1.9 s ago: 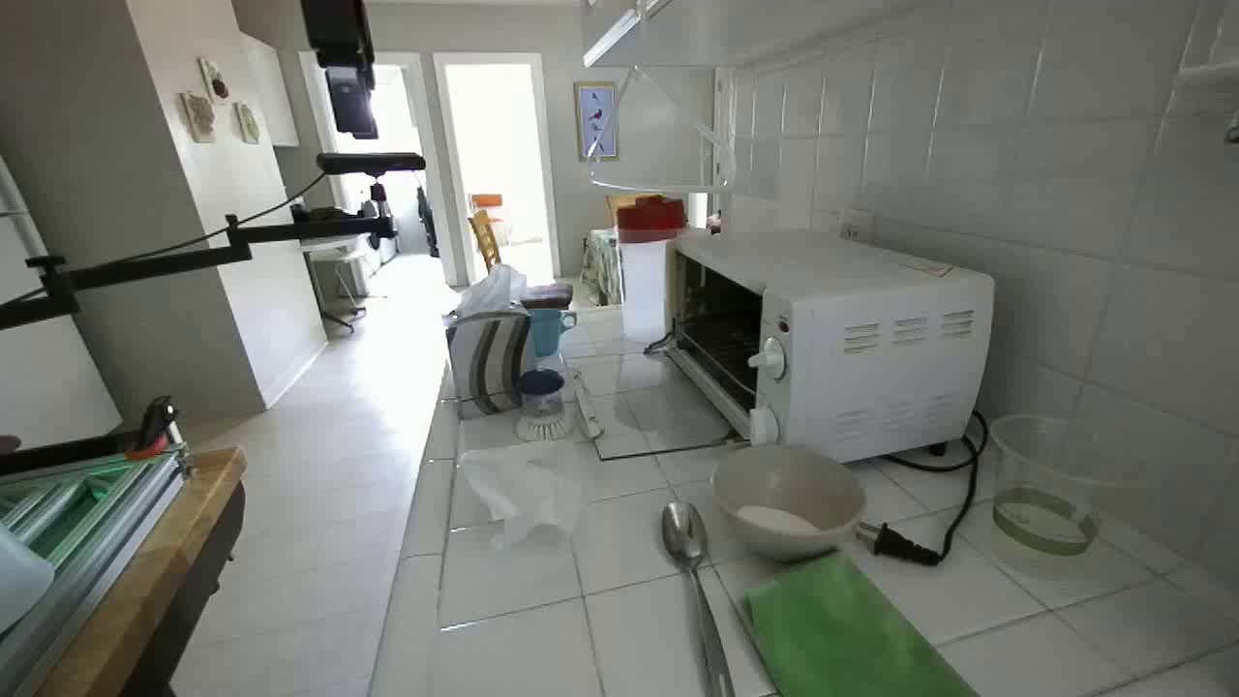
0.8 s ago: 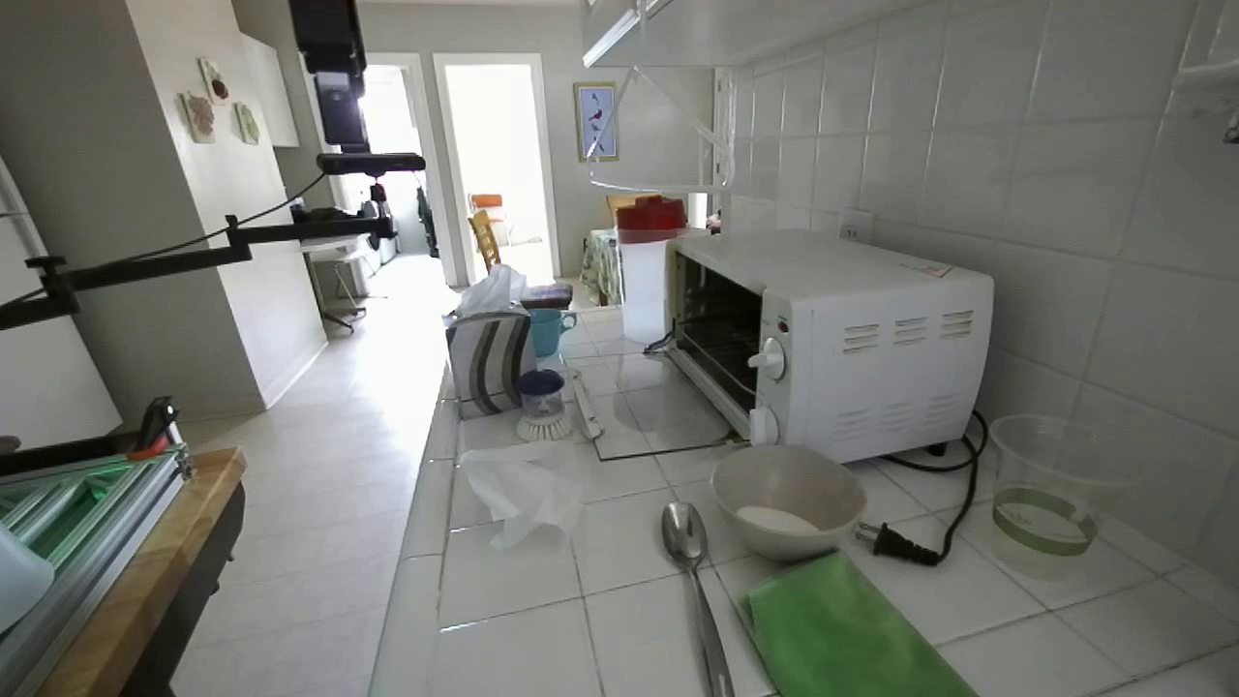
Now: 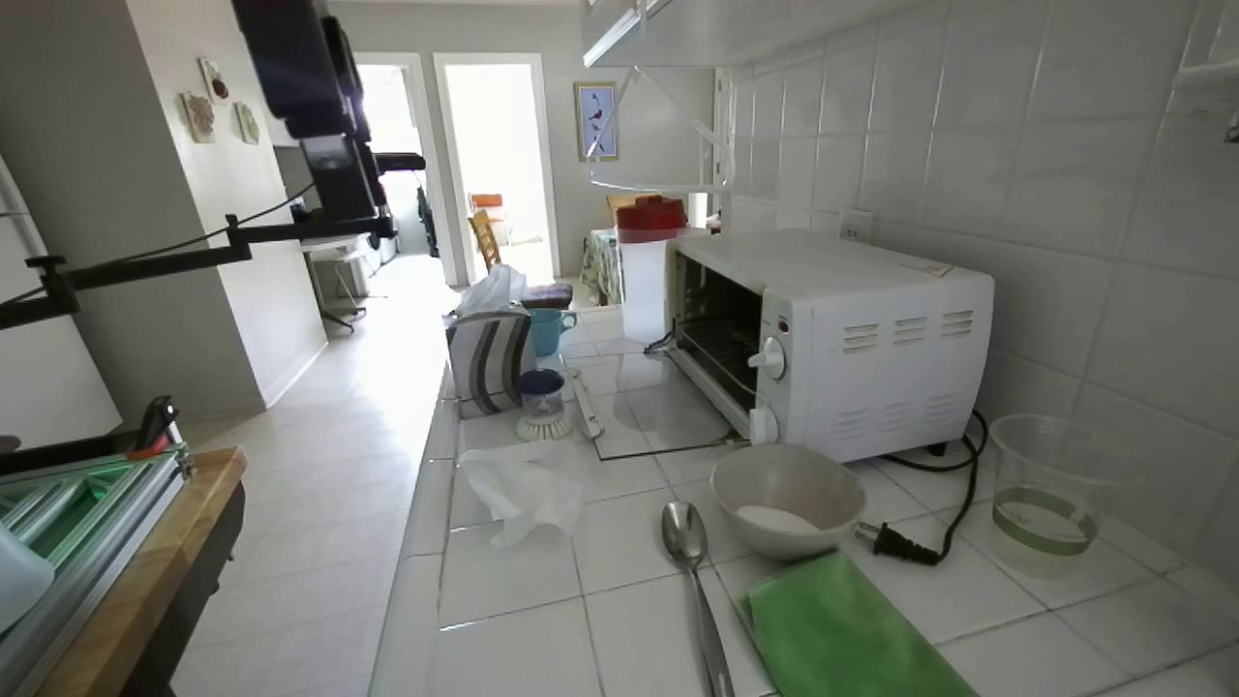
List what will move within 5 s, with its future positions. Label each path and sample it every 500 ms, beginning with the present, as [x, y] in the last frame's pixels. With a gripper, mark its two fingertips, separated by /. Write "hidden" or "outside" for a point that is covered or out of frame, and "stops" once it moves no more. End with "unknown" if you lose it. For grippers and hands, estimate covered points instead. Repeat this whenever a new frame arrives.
gripper: [351, 220]/[368, 211] [441, 189]/[403, 210] [484, 254]/[419, 270] [542, 279]/[449, 310] [699, 293]/[574, 351] [686, 321]/[564, 346] [668, 383]/[536, 390] [631, 445]/[501, 436] [677, 514]/[527, 502] [684, 574]/[533, 583] [686, 572]/[533, 591]

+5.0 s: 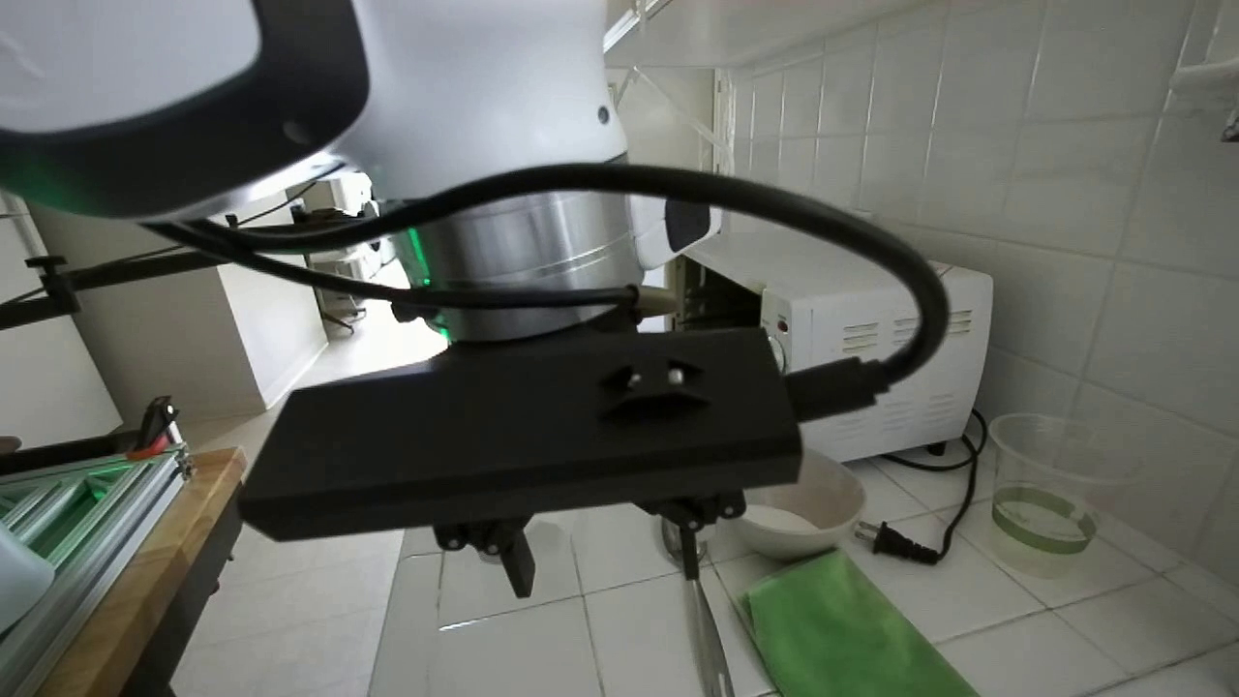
gripper: [686, 572]/[533, 591] [701, 594]/[544, 632] [715, 615]/[570, 661] [737, 637]/[592, 669] [749, 617]/[612, 639] [742, 592]/[618, 619] [727, 611]/[603, 634] [729, 601]/[605, 623] [745, 656]/[606, 673] [752, 675]/[616, 688] [773, 685]/[639, 695]

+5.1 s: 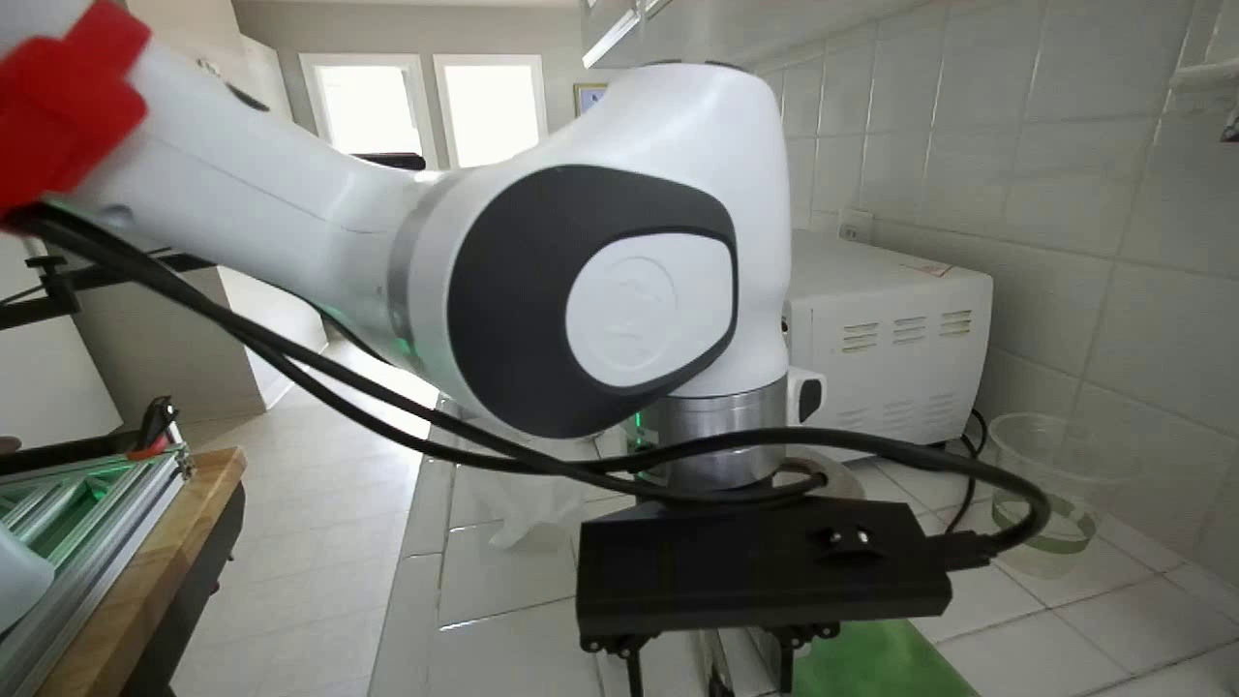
metal spoon: [699, 600] [699, 600] [699, 600] [706, 605] [721, 614] [715, 606] [697, 579] [673, 552] [673, 539] [795, 537] [920, 494]
green cloth: [846, 641] [846, 641] [842, 641] [828, 640] stops
gripper: [778, 687]/[643, 695] [780, 674]/[653, 680] [776, 668]/[664, 672] [749, 672]/[709, 674] [743, 673]/[718, 674] [733, 637]/[708, 639] [714, 632]/[687, 635] [694, 572]/[664, 577] [703, 563]/[666, 568] [825, 573]/[782, 581] [974, 504]/[939, 514]

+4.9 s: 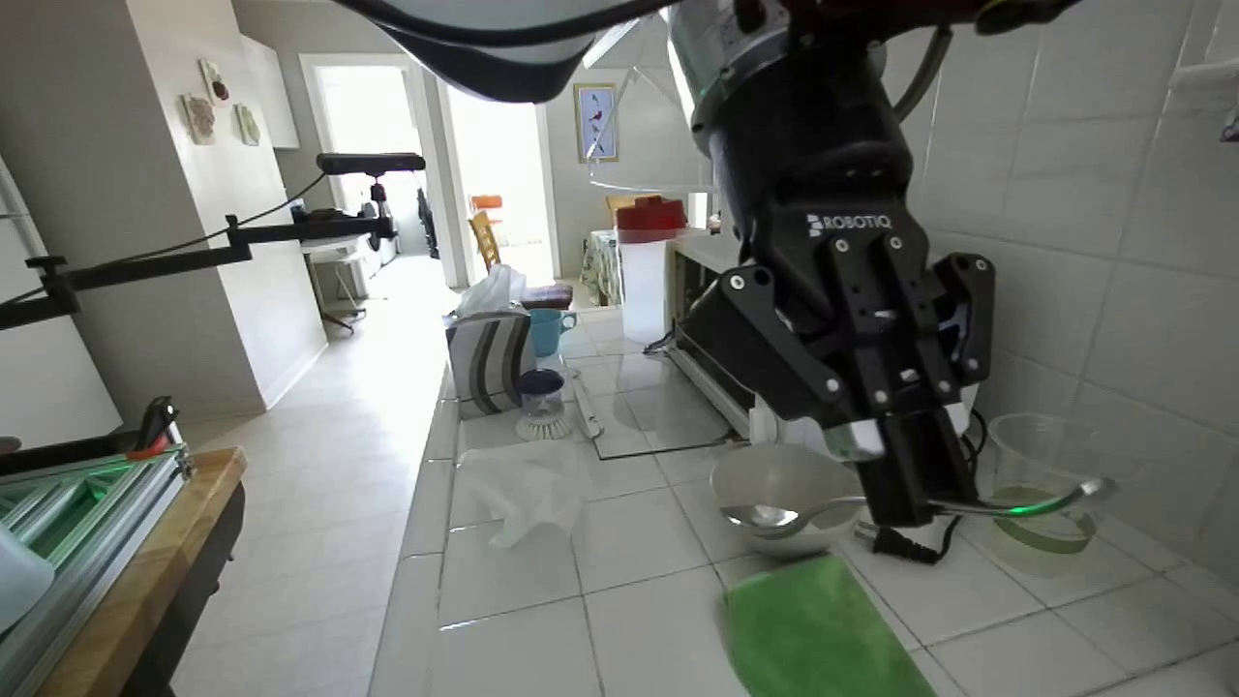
metal spoon: [906, 509] [957, 456] [958, 447] [950, 443] [935, 439] [908, 447] [886, 451] [866, 446] [837, 439] [838, 431] [838, 428]
gripper: [956, 520]/[918, 530] [1015, 459]/[985, 470] [1016, 447]/[993, 460] [1001, 457]/[980, 469] [987, 432]/[968, 444] [959, 441]/[942, 451] [948, 444]/[932, 455] [916, 437]/[901, 446] [879, 424]/[866, 432] [894, 407]/[882, 414] [887, 398]/[878, 405]

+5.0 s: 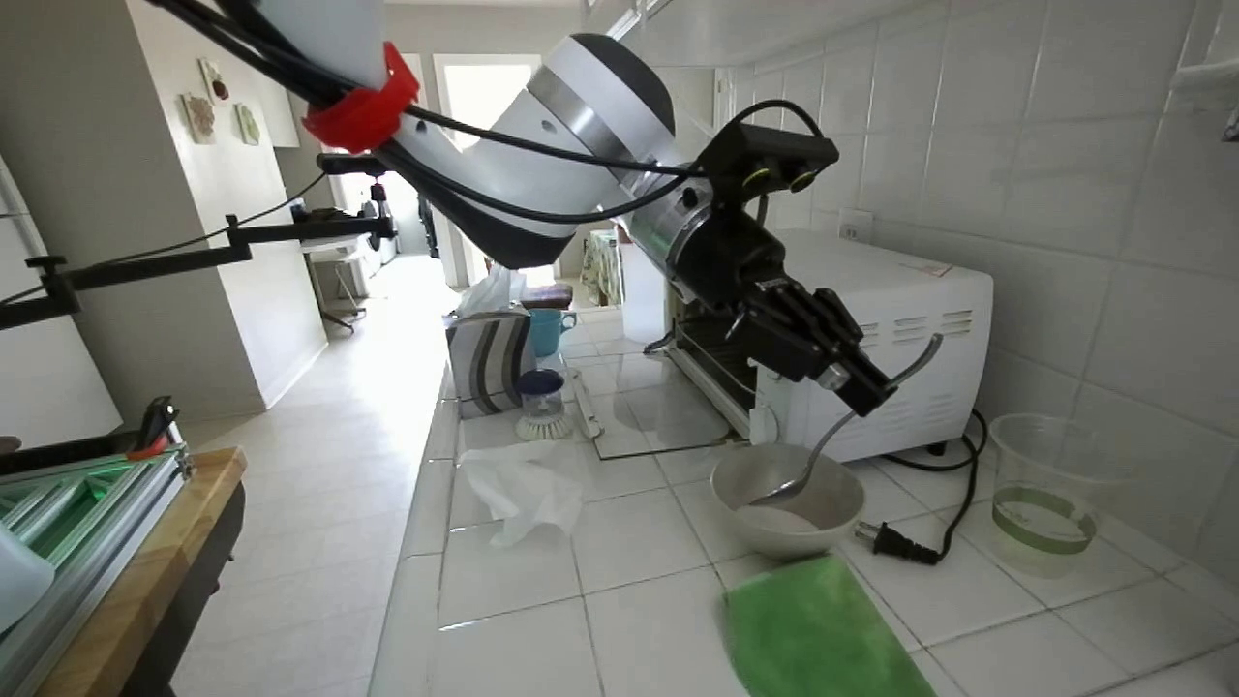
metal spoon: [838, 428] [846, 424] [840, 432] [833, 438] [819, 441] [817, 440] [829, 444] [833, 447] [821, 442] [816, 441] [824, 449]
gripper: [887, 398]/[878, 405] [891, 387]/[884, 394] [879, 397]/[872, 405] [868, 402]/[862, 411] [850, 408]/[843, 417] [848, 406]/[842, 415] [860, 408]/[854, 418] [868, 423]/[861, 433] [849, 408]/[842, 417] [850, 408]/[843, 417] [863, 426]/[856, 436]

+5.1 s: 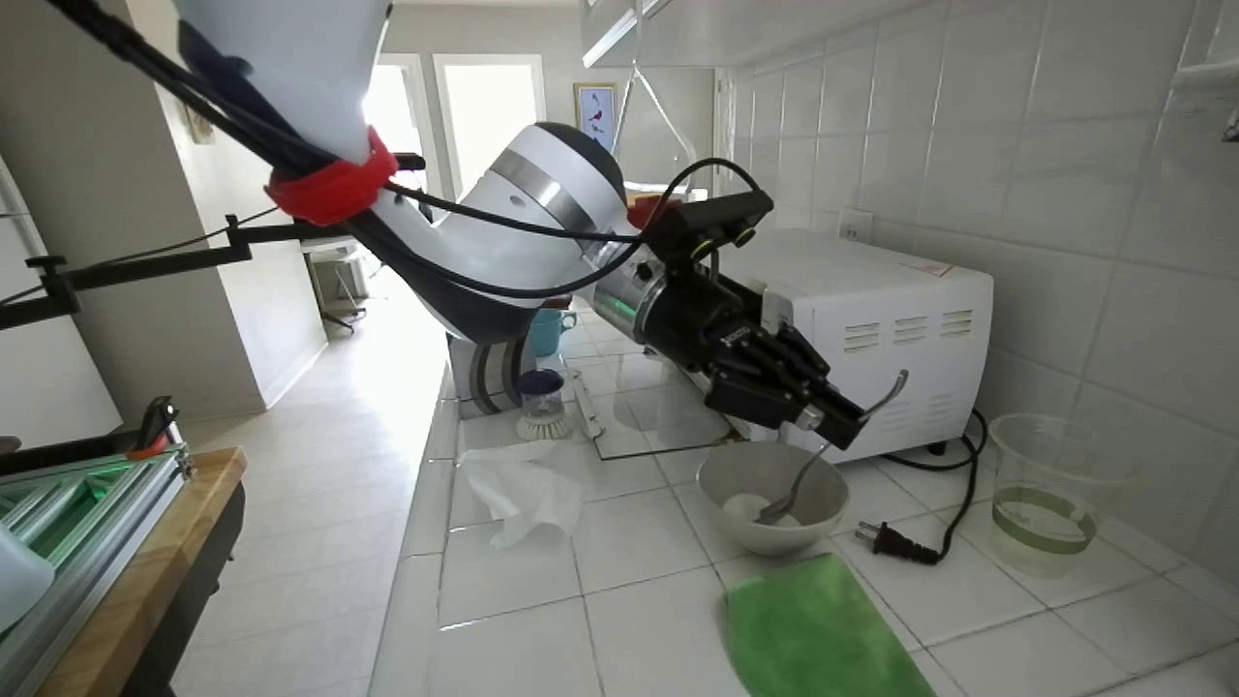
metal spoon: [827, 451] [827, 451] [830, 452] [834, 453] [815, 445] [818, 452] [818, 459] [818, 456] [815, 449] [800, 437] [788, 428]
beige bowl with white powder: [772, 498] [772, 498] [772, 498] [772, 498] [762, 494] [757, 492] [751, 491] [746, 489] [745, 488] [742, 487] [732, 482]
gripper: [861, 426]/[854, 436] [860, 423]/[853, 433] [859, 422]/[852, 432] [870, 426]/[863, 437] [850, 424]/[843, 434] [862, 424]/[855, 434] [852, 443]/[844, 453] [853, 434]/[845, 444] [852, 435]/[844, 445] [843, 412]/[835, 421] [825, 406]/[817, 415]

